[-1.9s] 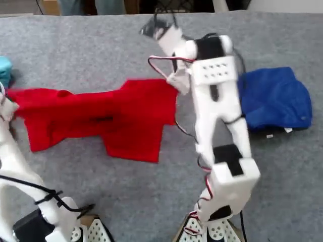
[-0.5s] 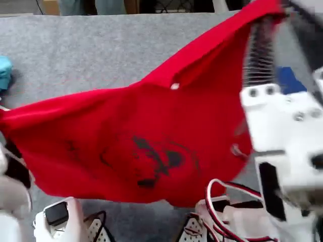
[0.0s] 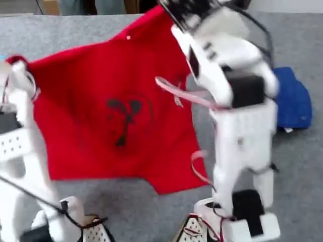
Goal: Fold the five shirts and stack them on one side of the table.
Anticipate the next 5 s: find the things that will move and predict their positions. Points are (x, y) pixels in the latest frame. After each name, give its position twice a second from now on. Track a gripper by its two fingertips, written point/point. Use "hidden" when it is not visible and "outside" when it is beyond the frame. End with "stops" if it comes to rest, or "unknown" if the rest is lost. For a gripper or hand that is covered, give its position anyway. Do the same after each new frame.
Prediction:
red t-shirt: (121, 106) (106, 76) (119, 101) (118, 105) (117, 109) (116, 111) (114, 111) (112, 112) stops
left gripper: (14, 60)/(20, 60) (12, 20)/(18, 20) (40, 68)/(44, 67) (43, 88)/(47, 88) (46, 108)/(49, 109) (43, 117)/(47, 116) (36, 117)/(42, 114) (29, 118)/(36, 113) (27, 110)/(34, 104) (30, 116)/(36, 112) (35, 127)/(39, 124)
right gripper: (161, 3)/(167, 1) outside (167, 49)/(171, 47) (170, 88)/(173, 86) (173, 126)/(176, 126) (174, 142)/(178, 141) (174, 143)/(180, 141) (174, 144)/(181, 142) (176, 126)/(186, 124) (165, 140)/(175, 137) (150, 164)/(159, 160)

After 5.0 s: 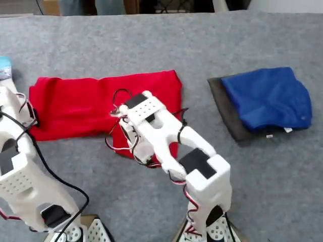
left gripper: (35, 127)/(39, 124) (35, 127)/(39, 124) (35, 127)/(39, 124) (35, 127)/(39, 124) (35, 127)/(39, 124) (35, 127)/(39, 124) (35, 127)/(39, 124) (34, 129)/(38, 125) (30, 134)/(36, 129) (27, 140)/(33, 132) (25, 143)/(32, 134)
right gripper: (150, 164)/(159, 160) (152, 166)/(161, 161) (159, 166)/(163, 155) (159, 167)/(162, 156) (159, 167)/(162, 157) (159, 167)/(161, 157) (158, 163)/(160, 154) (158, 157)/(159, 151) stops

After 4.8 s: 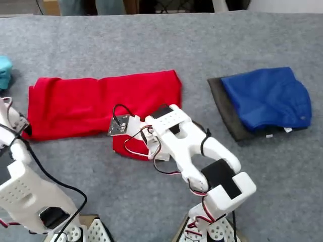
red t-shirt: (111, 112) (111, 112) (111, 112) (111, 111) (112, 111) (113, 111) (115, 110) (124, 108) (132, 105) (139, 110) (132, 126)
left gripper: (25, 143)/(32, 134) (26, 143)/(32, 134) (28, 143)/(35, 135) (32, 141)/(38, 134) (36, 137)/(40, 131) (40, 132)/(43, 129) (43, 129)/(45, 127) outside outside outside (0, 110)/(4, 109)
right gripper: (158, 155)/(159, 152) (158, 155)/(159, 152) (158, 155)/(159, 152) (158, 155)/(159, 152) (158, 155)/(159, 152) (158, 155)/(159, 152) (158, 155)/(159, 152) outside outside outside (218, 4)/(226, 2)

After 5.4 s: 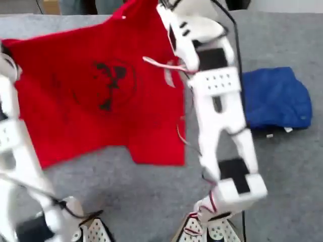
red t-shirt: (103, 86) (108, 95) (112, 103) (112, 109) (110, 111) stops
left gripper: (2, 46)/(6, 44) (17, 73)/(21, 71) (33, 99)/(36, 99) (39, 121)/(42, 120) (39, 133)/(42, 132) (39, 137)/(43, 135) (34, 140)/(38, 138) (39, 143)/(44, 140) (40, 144)/(45, 141) (39, 145)/(47, 141) (20, 128)/(30, 123)
right gripper: outside outside (173, 76)/(176, 76) (172, 97)/(176, 96) (173, 124)/(176, 123) (175, 138)/(177, 137) (175, 142)/(177, 140) (175, 143)/(179, 139) (174, 153)/(178, 144) (175, 145)/(181, 135) (175, 116)/(185, 110)

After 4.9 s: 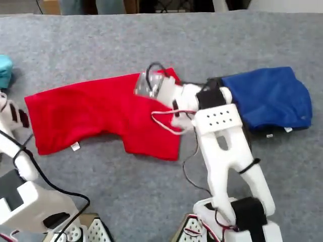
left gripper: (17, 131)/(28, 126) (29, 116)/(39, 109) (33, 118)/(40, 114) (32, 108)/(42, 102) (49, 131)/(58, 127) (51, 140)/(57, 136) (48, 142)/(54, 138) (44, 143)/(49, 139) (43, 132)/(52, 127) (41, 131)/(48, 126) (40, 131)/(46, 126)
right gripper: (178, 124)/(187, 117) (164, 85)/(175, 81) (168, 83)/(174, 80) (170, 80)/(174, 78) (175, 74)/(181, 72) (180, 95)/(188, 93) (183, 104)/(190, 102) (183, 105)/(190, 102) (178, 101)/(186, 98) (167, 127)/(174, 119) (158, 152)/(162, 141)

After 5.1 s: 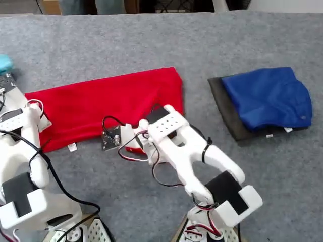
right gripper: (156, 157)/(159, 145) (155, 156)/(158, 144) (154, 155)/(157, 143) (153, 157)/(156, 146) (151, 160)/(155, 149) (151, 160)/(155, 150) (151, 158)/(155, 150) (150, 159)/(154, 152) (149, 160)/(153, 154) (149, 159)/(152, 156) (147, 142)/(150, 140)

